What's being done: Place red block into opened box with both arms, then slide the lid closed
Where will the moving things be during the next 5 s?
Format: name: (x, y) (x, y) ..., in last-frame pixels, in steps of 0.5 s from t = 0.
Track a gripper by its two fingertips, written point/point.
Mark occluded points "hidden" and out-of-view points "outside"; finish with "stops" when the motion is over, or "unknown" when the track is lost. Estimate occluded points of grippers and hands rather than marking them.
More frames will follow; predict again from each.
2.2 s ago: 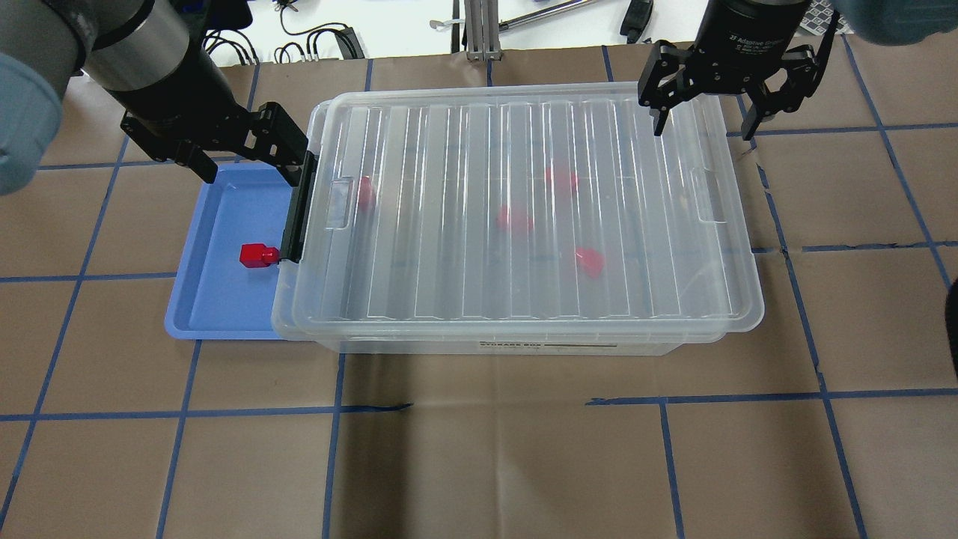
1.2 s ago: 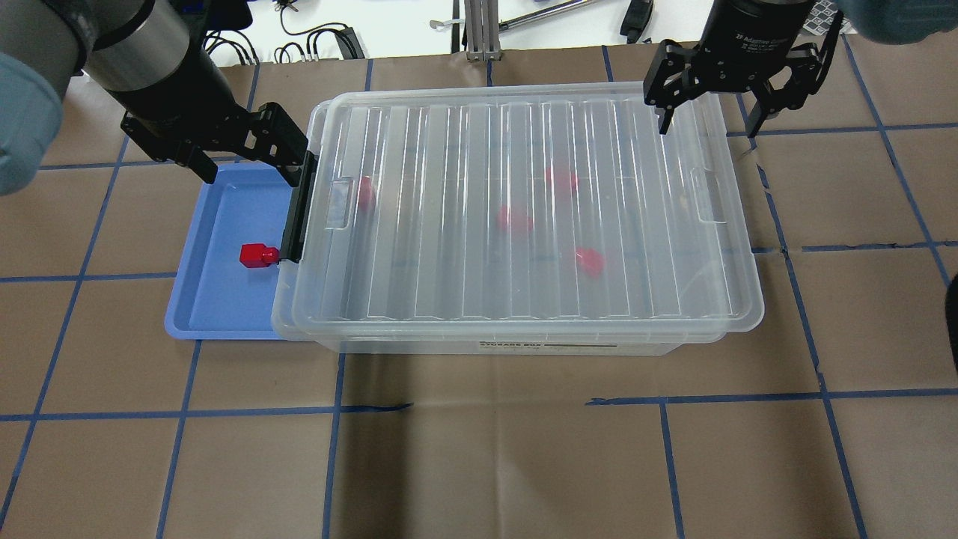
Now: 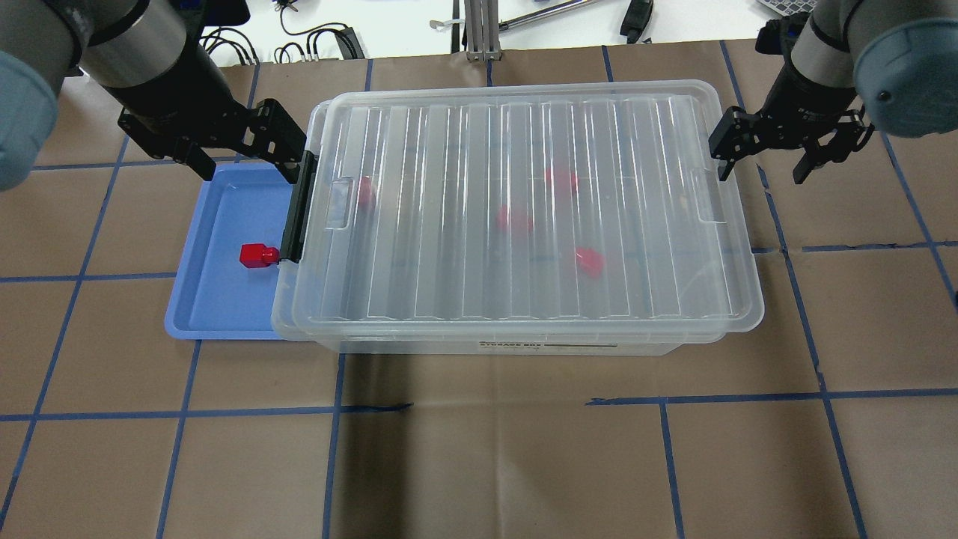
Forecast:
clear ribbed plastic lid: (525, 208) (525, 208) (534, 208) (549, 208) (565, 208) (589, 208) (603, 208) (626, 209) (658, 210) (667, 210) (668, 210)
robot's left gripper: (216, 174)/(293, 176) (217, 174)/(293, 176) (217, 175)/(293, 176) (214, 171)/(291, 173) (203, 168)/(278, 173) (177, 156)/(238, 184) (138, 156)/(173, 204) (137, 172)/(148, 223) (192, 182)/(189, 230) (222, 202)/(215, 247) (243, 219)/(237, 262)
robot's right gripper: (725, 173)/(794, 176) (717, 207)/(784, 211) (731, 215)/(798, 216) (752, 213)/(819, 213) (776, 207)/(843, 203) (794, 209)/(861, 203) (811, 209)/(879, 200) (840, 212)/(909, 201) (866, 213)/(935, 201) (879, 212)/(948, 199) (875, 161)/(952, 151)

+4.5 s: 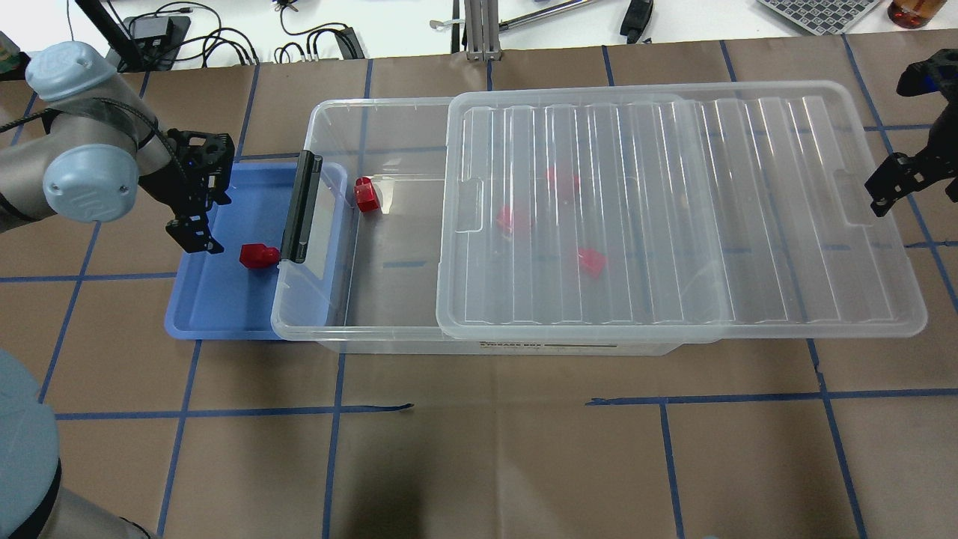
red block: (259, 256) (259, 256) (259, 256) (259, 253) (253, 239) (251, 215) (290, 200) (329, 184) (362, 215) (374, 238) (384, 254)
robot's left gripper: (224, 204)/(217, 249) (244, 220)/(238, 262) (256, 229)/(249, 269) (262, 237)/(255, 268) (257, 236)/(254, 252) (238, 206)/(234, 223) (276, 162)/(274, 181) (337, 171)/(337, 189) (360, 211)/(360, 229) (373, 241)/(373, 258) (383, 249)/(383, 266)
robot's right gripper: (879, 211)/(949, 198) (871, 156)/(948, 146) (757, 117)/(840, 114) (658, 125)/(738, 131) (646, 129)/(726, 135) (659, 128)/(742, 133) (666, 131)/(749, 136) stops

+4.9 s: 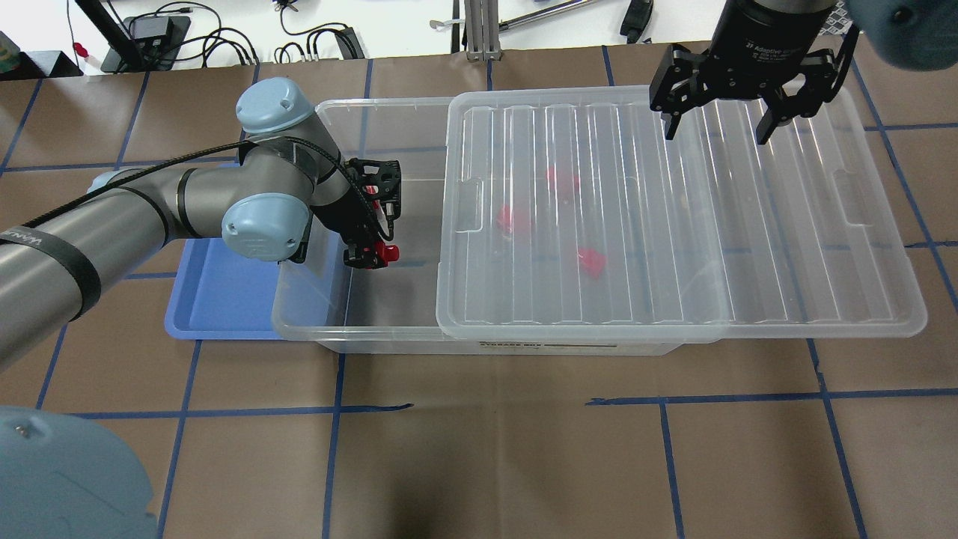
robot's left gripper: (379, 248)/(379, 264) (391, 250)/(390, 267) (394, 253)/(393, 271) (391, 231)/(389, 272) (370, 190)/(365, 237) (322, 174)/(326, 226) (254, 169)/(296, 209) (221, 164)/(294, 175) (215, 193)/(293, 188) (208, 186)/(288, 179) (211, 194)/(290, 189)
robot's right gripper: (671, 133)/(755, 138) (672, 133)/(755, 138) (673, 133)/(756, 139) (673, 133)/(757, 138) (674, 133)/(758, 138) (681, 131)/(765, 136) (735, 119)/(819, 122) (839, 115)/(920, 112) (910, 132)/outside (934, 194)/outside (908, 231)/outside

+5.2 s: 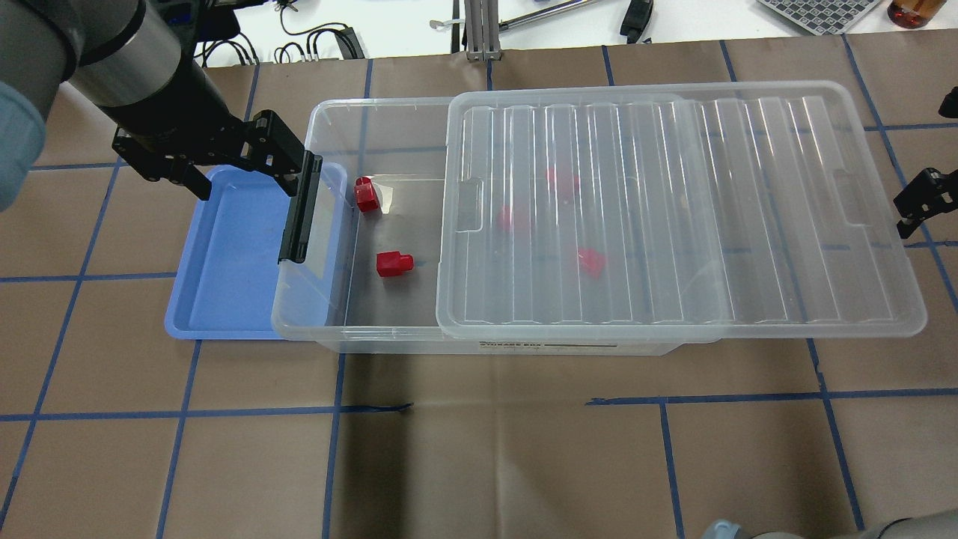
clear ribbed plastic lid: (668, 210) (664, 209) (649, 208) (623, 208) (594, 207) (567, 207) (546, 208) (535, 207) stops
robot's right gripper: (903, 234)/outside (893, 229)/outside (878, 226)/(946, 234) (854, 226)/(921, 234) (826, 225)/(892, 233) (789, 223)/(855, 230) (765, 225)/(829, 236) (750, 221)/(814, 232) (767, 190)/(833, 197) (763, 130)/(838, 136) (697, 116)/(779, 123)

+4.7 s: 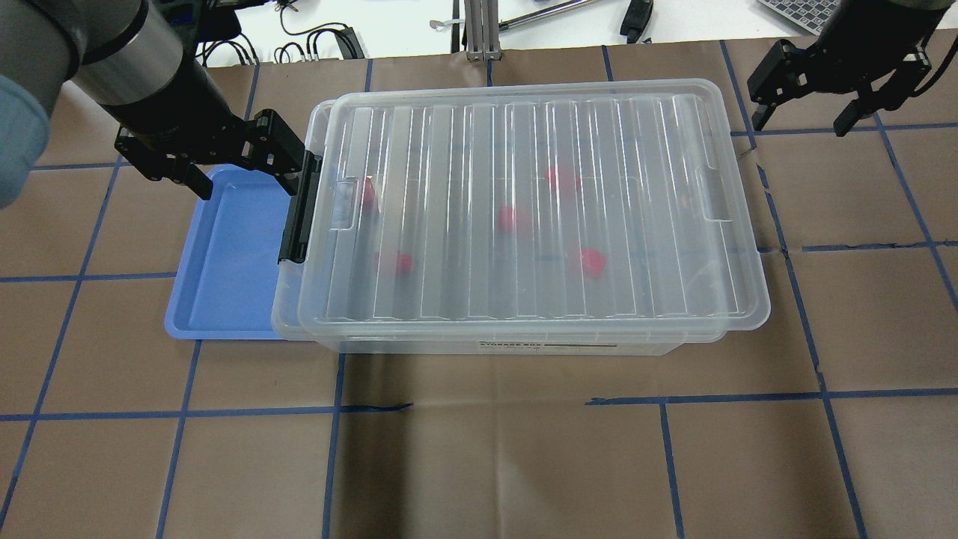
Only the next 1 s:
robot's right gripper: (742, 117)/(821, 124) (669, 123)/(751, 129) (655, 129)/(737, 135)

